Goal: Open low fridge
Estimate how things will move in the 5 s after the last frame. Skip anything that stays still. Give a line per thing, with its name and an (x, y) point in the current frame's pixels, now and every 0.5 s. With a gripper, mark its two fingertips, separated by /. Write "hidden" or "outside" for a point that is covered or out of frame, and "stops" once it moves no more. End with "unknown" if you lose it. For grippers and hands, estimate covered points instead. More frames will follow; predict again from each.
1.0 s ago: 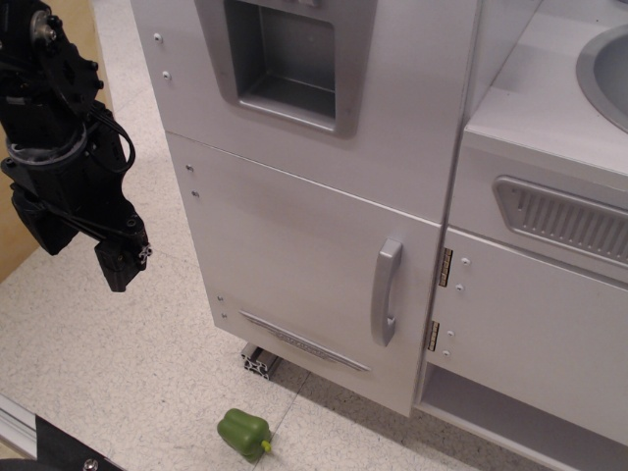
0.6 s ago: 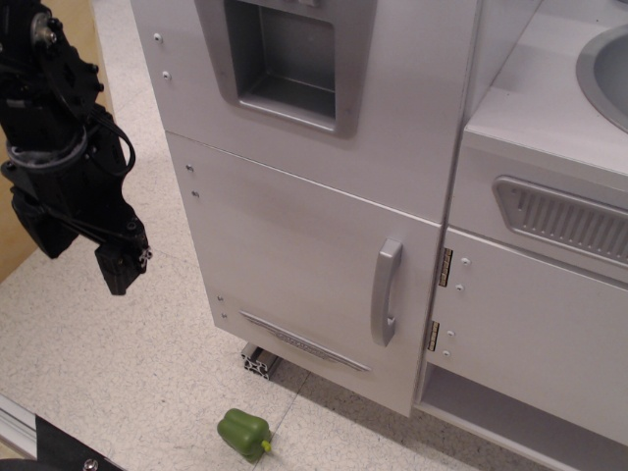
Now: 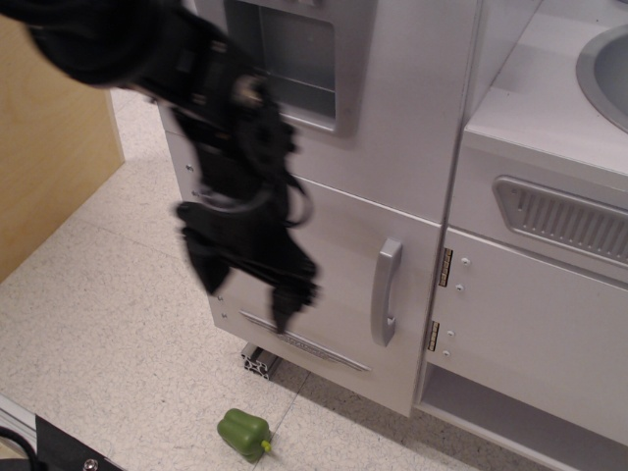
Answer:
white lower fridge door: (305, 272) (305, 272) (305, 272) (305, 272) (297, 284) (288, 296) (286, 297) (286, 297) (286, 297) (255, 314) (182, 341)
black robot gripper: (211, 293)/(281, 332) (295, 285)/(363, 317) (325, 283)/(391, 311) (352, 290)/(390, 307) (336, 316)/(360, 328) (295, 329)/(323, 348) (295, 284)/(352, 317) (330, 243)/(400, 278) (364, 247)/(430, 281) (311, 296)/(372, 332) (209, 317)/(264, 357)

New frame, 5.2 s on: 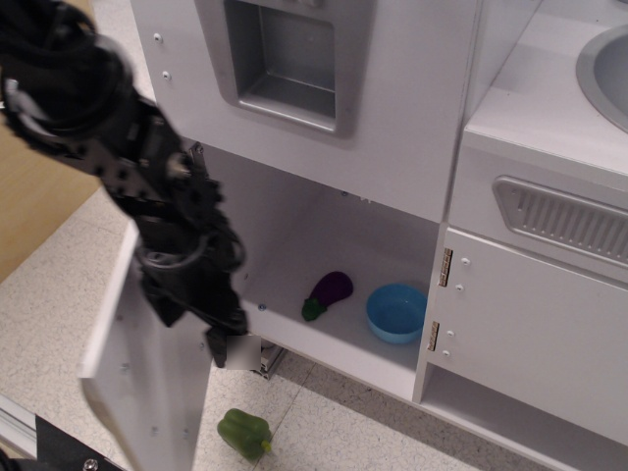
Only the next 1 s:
white lower fridge door: (153, 351) (112, 333) (98, 316)
black robot gripper: (169, 326)/(221, 367) (138, 324)/(192, 363) (138, 324)/(192, 363)

